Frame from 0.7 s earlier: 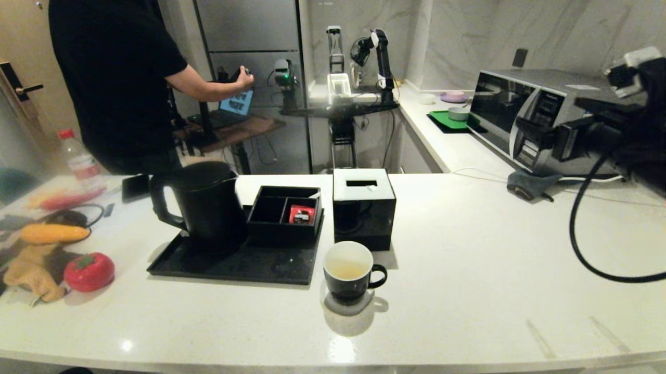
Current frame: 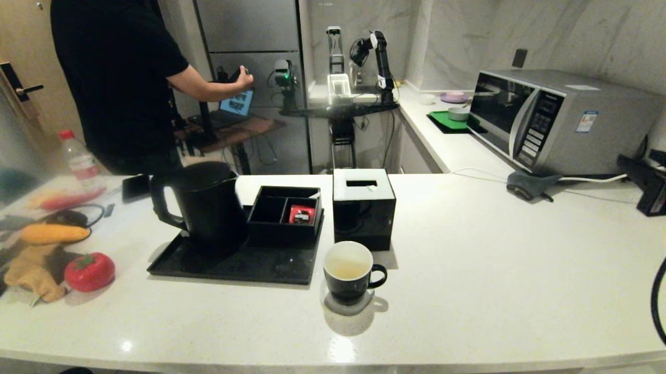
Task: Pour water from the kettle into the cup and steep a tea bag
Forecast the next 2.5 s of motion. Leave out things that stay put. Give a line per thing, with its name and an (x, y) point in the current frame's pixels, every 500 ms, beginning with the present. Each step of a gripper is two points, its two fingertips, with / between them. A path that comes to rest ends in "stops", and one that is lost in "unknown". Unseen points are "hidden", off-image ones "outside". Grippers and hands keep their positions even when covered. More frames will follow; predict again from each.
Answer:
robot's right gripper: (625, 147)/(655, 144) outside outside outside outside outside

